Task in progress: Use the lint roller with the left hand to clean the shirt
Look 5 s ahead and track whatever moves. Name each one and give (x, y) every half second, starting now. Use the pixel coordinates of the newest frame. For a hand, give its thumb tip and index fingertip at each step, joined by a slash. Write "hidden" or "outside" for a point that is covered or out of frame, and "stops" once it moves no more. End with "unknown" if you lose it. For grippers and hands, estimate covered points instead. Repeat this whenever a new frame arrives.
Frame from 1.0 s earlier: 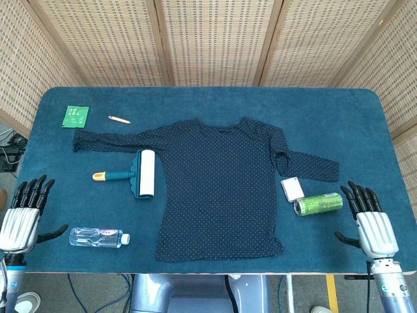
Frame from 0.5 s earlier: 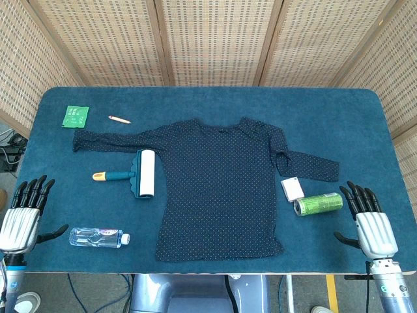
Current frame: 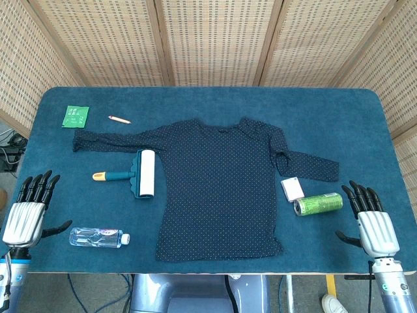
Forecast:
teal lint roller with white roll: (135, 174) (135, 174) (135, 174) (135, 174) (135, 174) (135, 174) (136, 173) (140, 170) (151, 164) (164, 167) (170, 172)
left robot hand: (72, 221)/(59, 175) (87, 194)/(79, 153) (99, 173)/(97, 155) (108, 178)/(106, 160) (109, 180)/(108, 163) (114, 183)/(113, 167) (116, 181)/(115, 167) (120, 177)/(119, 164) (129, 171)/(129, 159) (143, 173)/(143, 159) (152, 175)/(143, 156)

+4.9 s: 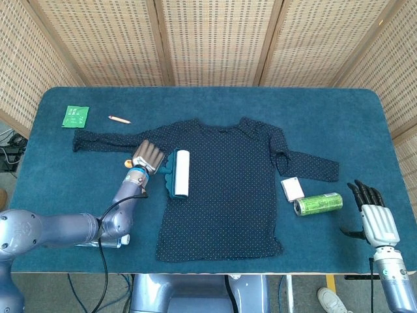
teal lint roller with white roll: (169, 171) (174, 174) (190, 178) (200, 181) (188, 180) (162, 178) (172, 178) (195, 182) (190, 180) (167, 173) (142, 169)
left robot hand: (151, 174)/(145, 155) (155, 176)/(137, 158) (172, 181)/(155, 161) (183, 184)/(167, 164) (170, 182)/(153, 163) (144, 180)/(126, 163) (153, 181)/(136, 164) (177, 184)/(161, 167) (172, 184)/(155, 166) (148, 179)/(130, 159) (122, 177)/(110, 145)
right robot hand: (340, 228)/(348, 183) (340, 228)/(348, 183) (339, 228)/(347, 183) (339, 229)/(346, 183) (336, 231)/(342, 185) (332, 233)/(337, 187) (330, 233)/(335, 187) (330, 233)/(335, 188) (331, 233)/(335, 187) (329, 234)/(334, 188) (327, 235)/(331, 189)

